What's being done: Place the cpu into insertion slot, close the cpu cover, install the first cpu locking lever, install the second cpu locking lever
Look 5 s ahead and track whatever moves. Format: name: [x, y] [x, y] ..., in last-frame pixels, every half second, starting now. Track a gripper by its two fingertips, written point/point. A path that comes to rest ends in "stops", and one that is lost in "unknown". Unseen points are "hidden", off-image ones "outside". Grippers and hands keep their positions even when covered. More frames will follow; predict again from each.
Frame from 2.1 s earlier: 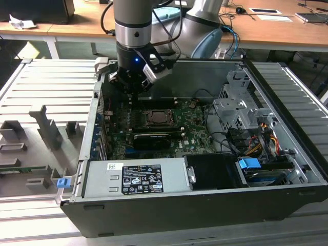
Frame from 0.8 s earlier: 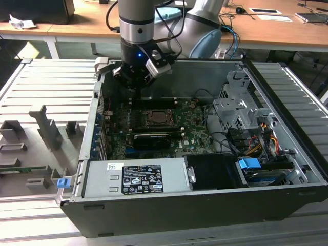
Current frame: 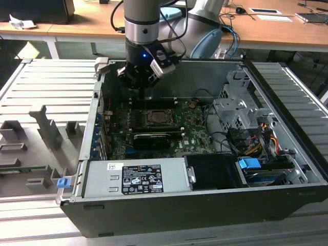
first metal CPU locking lever: [145, 101] [146, 101] [147, 101] [150, 102] [154, 104] [156, 105] stops
gripper: [141, 100]/[141, 100] [143, 100]/[142, 100] [144, 100]/[144, 100] [146, 100]/[146, 100] [151, 101]/[151, 101] stops

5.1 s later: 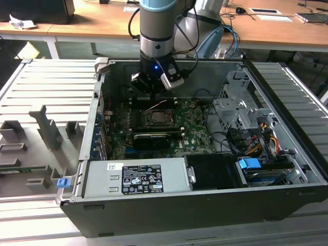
gripper: [153, 103]/[152, 103] [155, 103]/[155, 104] [157, 104]/[157, 104] [162, 106]/[162, 106] [163, 107]/[163, 107] [163, 108]/[163, 108] [163, 109]/[163, 109] [163, 110]/[163, 110] [163, 109]/[163, 109] stops

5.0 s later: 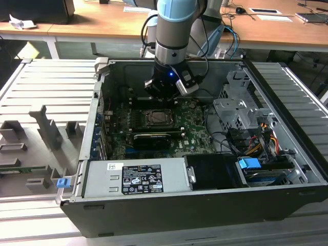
gripper: [163, 107]/[163, 107] [163, 108]/[163, 108] [163, 108]/[163, 108] [164, 109]/[163, 109] [164, 107]/[164, 107] [164, 109]/[164, 109] [165, 112]/[165, 112] [165, 110]/[165, 110] [165, 116]/[165, 116] [165, 122]/[165, 122] [156, 122]/[156, 122]

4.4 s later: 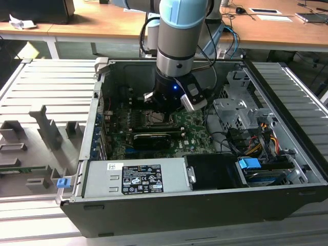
gripper: [166, 121]/[165, 121] [158, 122]/[158, 122] [155, 124]/[155, 124] [154, 124]/[154, 124] [152, 125]/[152, 125] [151, 126]/[151, 126] [151, 127]/[151, 127] [150, 127]/[150, 127] [148, 128]/[148, 128] stops

